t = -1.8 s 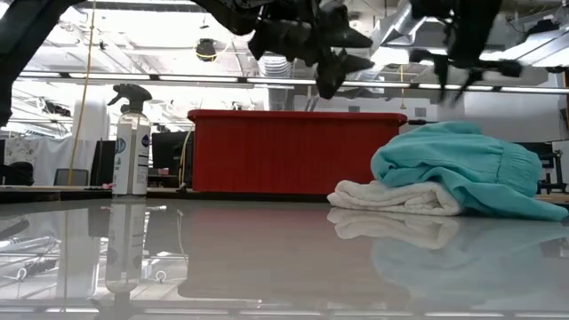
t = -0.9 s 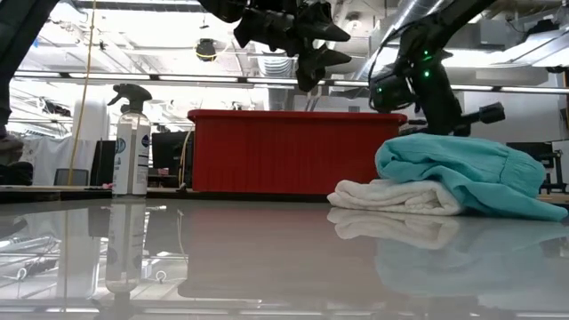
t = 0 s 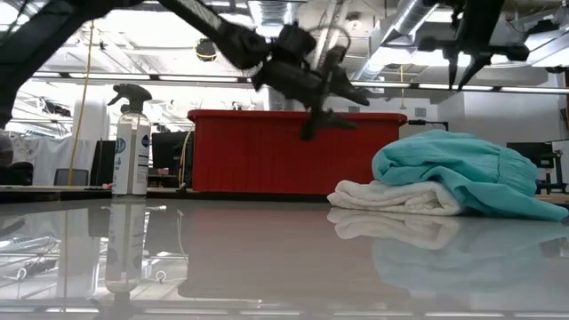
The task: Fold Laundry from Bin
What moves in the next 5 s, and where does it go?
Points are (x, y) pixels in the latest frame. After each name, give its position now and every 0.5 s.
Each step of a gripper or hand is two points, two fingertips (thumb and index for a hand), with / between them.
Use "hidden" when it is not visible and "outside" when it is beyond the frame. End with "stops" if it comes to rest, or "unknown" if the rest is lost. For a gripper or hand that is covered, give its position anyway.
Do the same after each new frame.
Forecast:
folded turquoise shorts: (462, 171) (462, 171) (462, 171) (464, 171) (464, 170) (434, 167) (419, 168) (419, 170) (421, 173) (421, 173) (429, 172)
folded white cloth: (400, 197) (400, 197) (400, 197) (400, 197) (402, 197) (404, 197) (405, 198) (405, 198) (406, 199) (406, 199) (417, 199)
robot's left gripper: (357, 123)/(366, 103) (364, 162)/(376, 132) (367, 167)/(384, 141) (390, 172)/(405, 141) (396, 159)/(399, 154) (385, 113)/(385, 113) (378, 151)/(380, 146) (364, 155)/(372, 142) (348, 155)/(355, 142) (329, 172)/(337, 161) (326, 193)/(328, 192)
robot's right gripper: (447, 90)/(455, 91) (437, 73)/(449, 76) (429, 71)/(442, 75) (427, 69)/(439, 73) (427, 68)/(439, 72) (427, 68)/(439, 72) (423, 79)/(435, 83) (404, 132)/(417, 134) (419, 183)/(433, 181) (402, 131)/(415, 132) (411, 90)/(423, 95)

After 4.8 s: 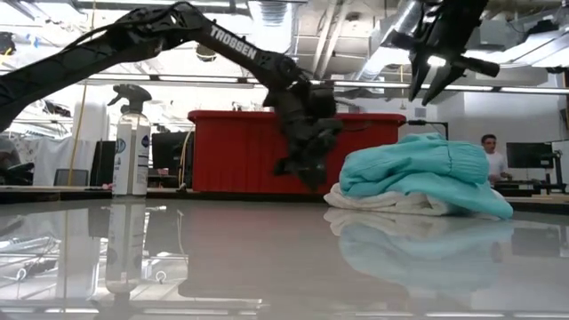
folded turquoise shorts: (421, 172) (443, 170) (465, 168) (476, 167) (478, 168) (479, 168) (477, 169) (481, 173) (477, 175) (470, 173) (469, 172)
folded white cloth: (406, 199) (433, 199) (459, 199) (470, 199) stops
robot's left gripper: (318, 190)/(325, 185) (361, 186)/(361, 186) (429, 177)/(429, 177) (324, 64)/(324, 64) outside outside outside outside outside outside (286, 48)/(295, 46)
robot's right gripper: (409, 101)/(422, 105) (413, 76)/(425, 83) (427, 74)/(439, 80) (419, 101)/(421, 102) (441, 175)/(441, 175) (440, 180)/(442, 179) (430, 138)/(430, 138) (476, 190)/(477, 190) (474, 181)/(477, 180) (464, 128)/(473, 127) (417, 76)/(423, 80)

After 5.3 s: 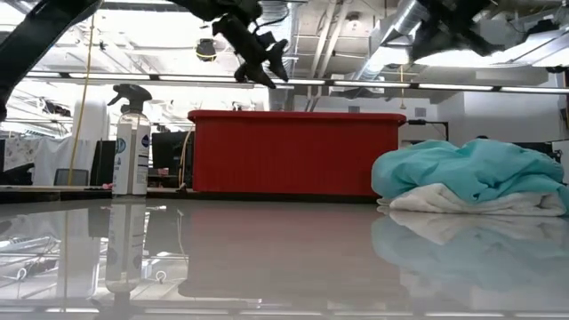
dark gray shorts: hidden hidden hidden hidden hidden hidden (347, 101) (388, 72) (390, 121) (365, 139) (363, 155)
human hand: outside outside outside (400, 49)/(431, 51) (421, 98)/(447, 98) (442, 52)/(452, 46) outside outside outside outside outside
robot's left gripper: (275, 86)/(287, 81) (260, 36)/(267, 23) (246, 34)/(256, 23) (242, 39)/(253, 30) (251, 58)/(263, 49) (251, 59)/(263, 49) (249, 59)/(261, 51) (259, 52)/(269, 39) (257, 16)/outside outside (204, 11)/outside
robot's right gripper: (401, 62)/(406, 66) (335, 42)/(340, 45) (316, 93)/(330, 95) (312, 148)/(325, 148) (319, 168)/(330, 167) (321, 137)/(321, 137) (327, 4)/(327, 4) outside outside outside (375, 47)/(370, 72)

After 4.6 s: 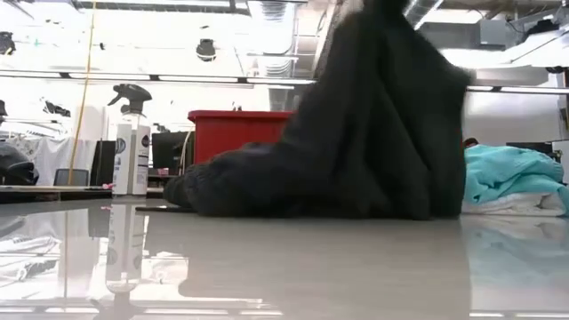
dark gray shorts: (360, 142) (364, 158) (367, 174) (369, 180) (382, 181) (383, 175) (370, 165) (362, 158) (360, 157) (365, 156) (372, 155)
robot's left gripper: outside (196, 25)/(203, 6) (161, 119)/(181, 99) (166, 153)/(192, 130) (192, 185)/(214, 164) (280, 71)/(280, 70) (299, 31)/(299, 31) (299, 33)/(299, 33) (301, 29)/(301, 28) (283, 57)/(284, 51) (207, 135)/(210, 121)
robot's right gripper: (362, 34)/(360, 40) (370, 36)/(365, 62) (391, 49)/(386, 67) (369, 35)/(368, 57) (354, 27)/(357, 51) outside/(343, 14) (318, 4)/(324, 18) (301, 44)/(311, 52) (301, 55)/(304, 59) (317, 60)/(318, 60) (327, 48)/(328, 49)

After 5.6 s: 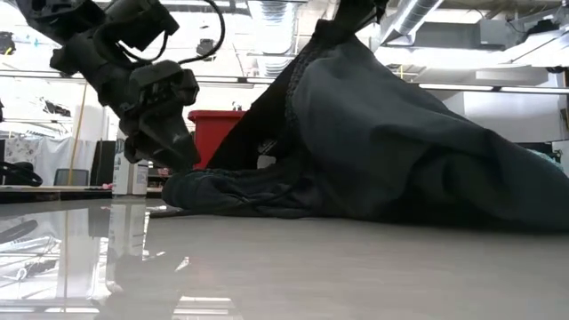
dark gray shorts: (373, 154) (363, 133) (347, 129) (298, 96) (280, 56) (261, 15) (253, 77) (248, 152) (243, 176) (235, 198) (231, 207)
robot's left gripper: (192, 175)/(198, 163) (191, 220)/(193, 217) (161, 111)/(161, 111) outside outside outside outside (34, 26)/(34, 26) (90, 100)/(90, 100) (116, 110)/(114, 111) (137, 77)/(135, 71)
robot's right gripper: (327, 46)/(328, 47) outside outside outside outside outside outside (361, 47)/(362, 47) (338, 106)/(339, 105) (332, 127)/(342, 123) (339, 48)/(350, 53)

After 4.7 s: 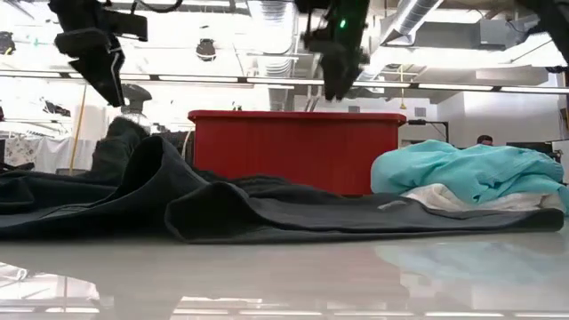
robot's left gripper: (123, 105)/(118, 107) (143, 65)/(139, 51) (166, 35)/(161, 12) (166, 35)/(161, 11) (165, 34)/(161, 9) (164, 32)/(159, 5) (122, 6)/outside (92, 69)/(112, 65) (110, 120)/(128, 126) (116, 154)/(140, 159) (117, 179)/(136, 185)
robot's right gripper: (330, 102)/(340, 100) (351, 5)/(358, 17) outside outside outside outside outside outside outside outside outside

